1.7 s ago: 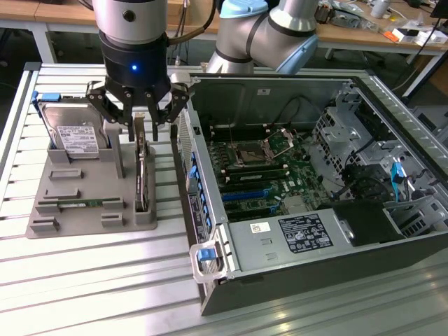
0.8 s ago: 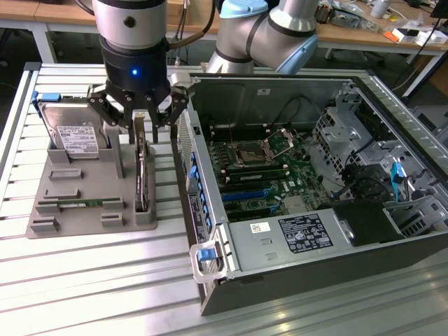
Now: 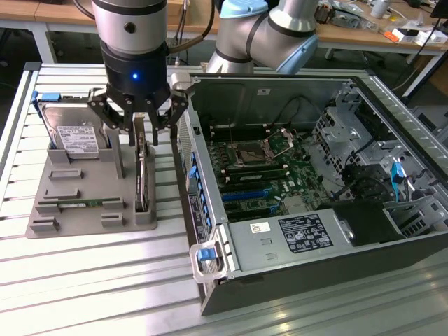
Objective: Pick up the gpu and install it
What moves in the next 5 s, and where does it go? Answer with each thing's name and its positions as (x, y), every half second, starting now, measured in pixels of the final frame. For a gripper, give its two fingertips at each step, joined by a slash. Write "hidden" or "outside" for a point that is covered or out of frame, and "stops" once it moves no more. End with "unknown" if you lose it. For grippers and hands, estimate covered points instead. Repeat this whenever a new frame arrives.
gripper: (154, 143)/(134, 143) (154, 143)/(134, 144) (154, 145)/(134, 146) (154, 147)/(134, 147) (154, 148)/(134, 149) (154, 149)/(134, 150) (154, 151)/(134, 151) (154, 152)/(135, 153) (154, 154)/(135, 154) stops

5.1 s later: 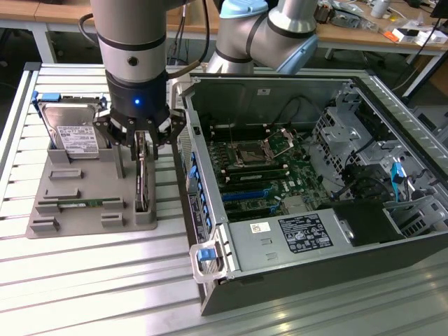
gripper: (154, 157)/(135, 158) (154, 159)/(135, 159) (154, 160)/(135, 161) (154, 162)/(136, 162) (151, 163)/(133, 164) (151, 166)/(133, 166) (152, 169)/(133, 169) (152, 171)/(133, 171) (149, 171)/(136, 172) stops

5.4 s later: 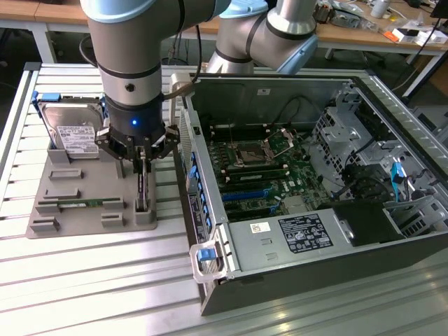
graphics card: (142, 172) (142, 170) (142, 168) (142, 167) (141, 165) (141, 163) (141, 161) (141, 159) (141, 157) (140, 153) (140, 150)
gripper: (147, 170)/(138, 170) (147, 167)/(138, 167) (147, 165)/(137, 166) (147, 164)/(137, 164) (147, 162)/(137, 163) (147, 160)/(137, 160) (146, 157)/(136, 157) (146, 155)/(136, 155) (146, 153)/(136, 153) (146, 149)/(136, 150) (146, 146)/(135, 146)

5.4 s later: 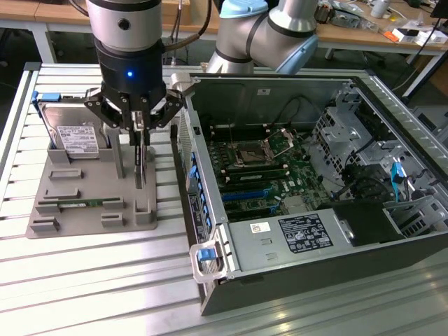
graphics card: (140, 147) (140, 144) (139, 141) (139, 138) (139, 135) (139, 132) (138, 126) (138, 120) (137, 115) (137, 108) (137, 106)
gripper: (146, 142)/(135, 143) (145, 139)/(135, 139) (145, 135)/(134, 136) (145, 132)/(134, 133) (145, 129)/(134, 129) (145, 126)/(134, 126) (144, 120)/(133, 120) (144, 115)/(133, 115) (144, 110)/(132, 110) (144, 106)/(132, 106) (143, 98)/(131, 98)

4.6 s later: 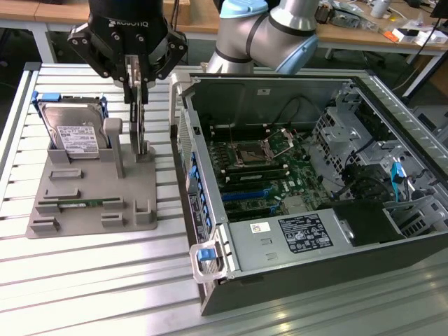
graphics card: (137, 107) (137, 105) (136, 103) (136, 101) (135, 96) (135, 89) (134, 84) (135, 81) (139, 81) (144, 81) (150, 81)
gripper: (143, 103)/(131, 103) (143, 98)/(131, 97) (143, 95)/(131, 95) (143, 93)/(130, 93) (143, 90)/(130, 89) (142, 82)/(129, 82) (142, 73)/(129, 73) (142, 72)/(128, 72) (145, 72)/(132, 72) (153, 72)/(140, 72) (158, 72)/(145, 72)

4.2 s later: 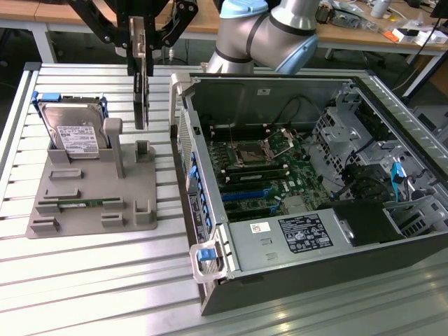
graphics card: (141, 81) (147, 81) (152, 81) (158, 81) (165, 81) (173, 81) (178, 81) (183, 81) (187, 81) (190, 82) (194, 83)
gripper: (147, 72)/(134, 72) (156, 72)/(143, 72) (160, 72)/(147, 72) (165, 72)/(152, 72) (173, 72)/(160, 72) (179, 72)/(167, 72) (183, 72)/(171, 72) (188, 72)/(176, 72) (191, 72)/(179, 72) (194, 72)/(182, 72) (197, 72)/(185, 72)

